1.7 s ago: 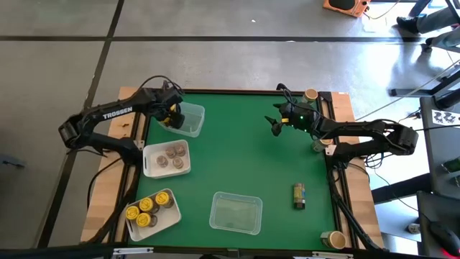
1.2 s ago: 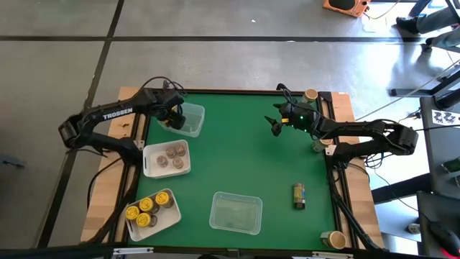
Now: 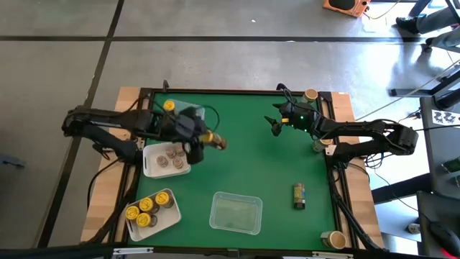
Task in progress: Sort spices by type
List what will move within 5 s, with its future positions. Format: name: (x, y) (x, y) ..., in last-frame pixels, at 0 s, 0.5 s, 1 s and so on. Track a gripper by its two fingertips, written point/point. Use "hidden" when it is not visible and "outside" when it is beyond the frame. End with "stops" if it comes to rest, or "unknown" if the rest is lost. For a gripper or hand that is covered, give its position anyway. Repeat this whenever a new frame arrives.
yellow-lidded spice jar: (213, 140) (207, 179) (191, 206) (166, 213) hidden hidden hidden hidden (139, 225) stops
yellow-lidded spice jar: (147, 220) (147, 220) (147, 220) hidden hidden hidden hidden hidden (156, 222) stops
robot's left gripper: (209, 129)/(212, 142) (219, 169)/(219, 183) (186, 199)/(189, 212) (162, 205)/(168, 216) (152, 207)/(159, 217) (148, 212)/(156, 221) (148, 209)/(158, 222) (162, 178)/(174, 190) (176, 131)/(189, 142) (165, 98)/(179, 106) (164, 96)/(178, 101)

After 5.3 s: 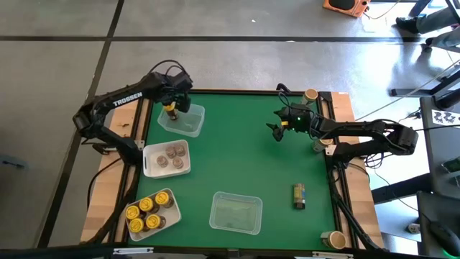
yellow-lidded spice jar: (171, 110) (171, 110) (178, 108) (184, 106) (192, 116) (191, 165) (177, 209) (172, 217) (169, 216) stops
robot's left gripper: (163, 98)/(176, 103) (163, 103)/(175, 108) (167, 105)/(179, 109) (173, 106)/(182, 111) (188, 111)/(196, 118) (190, 153)/(194, 163) (175, 200)/(176, 211) (161, 202)/(165, 214) (164, 201)/(169, 215) (169, 199)/(173, 213) (198, 186)/(197, 202)

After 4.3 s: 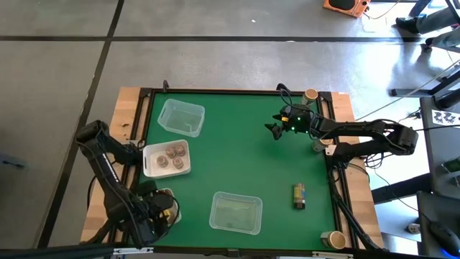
black-capped bottle of pale spice: hidden hidden hidden (291, 114) (291, 114) (291, 114) (285, 112) (274, 110) (263, 108) (249, 110) (235, 114)
robot's left gripper: (164, 200)/(168, 215) (186, 196)/(187, 211) (203, 167)/(203, 182) (205, 143)/(207, 155) (202, 123)/(207, 135) stops
robot's right gripper: (265, 124)/(273, 117) (264, 127)/(271, 119) (261, 124)/(268, 115) (276, 104)/(287, 95) (288, 107)/(302, 102) (290, 111)/(304, 107) (288, 114)/(299, 110) (283, 111)/(290, 108) (263, 108)/(269, 104) (248, 108)/(252, 102) (235, 116)/(238, 108)

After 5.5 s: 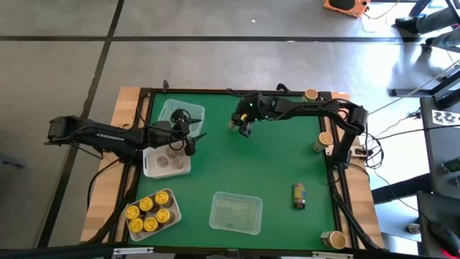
black-capped bottle of pale spice: (235, 122) (235, 123) (235, 123) (235, 123) (235, 123) (235, 123) (235, 123) (227, 119) (213, 112) (201, 109) (188, 106)
robot's left gripper: (202, 121)/(206, 133) (202, 121)/(206, 133) (202, 115)/(207, 127) (214, 111)/(218, 122) (220, 110)/(223, 122) (232, 111)/(235, 122) (235, 114)/(238, 125) (237, 117)/(238, 124) (215, 105)/(218, 113) (195, 105)/(200, 112) (188, 100)/(195, 106)
robot's right gripper: (234, 124)/(237, 116) (235, 125)/(240, 113) (251, 131)/(254, 118) (253, 126)/(257, 114) (253, 126)/(257, 114) (253, 125)/(257, 113) (253, 125)/(257, 113) (253, 126)/(258, 114) (254, 124)/(259, 112) stops

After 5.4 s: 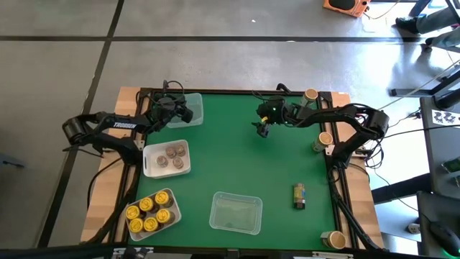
robot's left gripper: (178, 97)/(186, 101) (177, 97)/(187, 102) (185, 92)/(194, 100) (207, 109)/(213, 121) (212, 118)/(217, 130) (216, 125)/(219, 138) (216, 125)/(219, 137) (216, 124)/(219, 137) (216, 124)/(219, 136) (218, 128)/(220, 141) (240, 140)/(240, 154)
robot's right gripper: (252, 123)/(257, 111) (252, 123)/(257, 111) (251, 122)/(257, 110) (260, 128)/(265, 116) (278, 167)/(288, 159) (296, 198)/(310, 190) (293, 210)/(307, 204) (291, 208)/(305, 203) (294, 208)/(305, 203) (285, 201)/(291, 194) (272, 176)/(275, 167)

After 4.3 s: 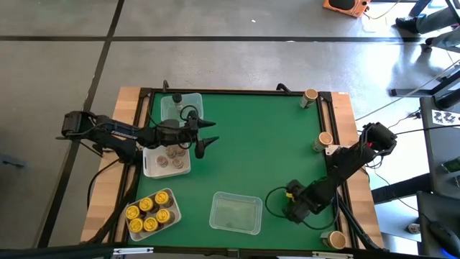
black-capped bottle of brown spice: hidden hidden (267, 166) (260, 161) (253, 156) (245, 151) (236, 130) (236, 123) (236, 115) (239, 109) (245, 111)
robot's left gripper: (216, 124)/(219, 137) (229, 136)/(230, 150) (249, 143)/(250, 158) (258, 151)/(257, 166) (258, 156)/(257, 165) (243, 147)/(242, 156) (232, 127)/(232, 136) (231, 107)/(232, 116) (231, 107)/(232, 116) (231, 105)/(233, 118) (217, 113)/(221, 125)
robot's right gripper: (293, 208)/(301, 203) (275, 184)/(279, 175) (269, 173)/(272, 164) (264, 170)/(266, 161) (262, 171)/(264, 161) (272, 170)/(276, 153) (252, 144)/(256, 128) (247, 120)/(251, 102) (240, 118)/(241, 104) (238, 115)/(239, 103) (243, 113)/(245, 104)

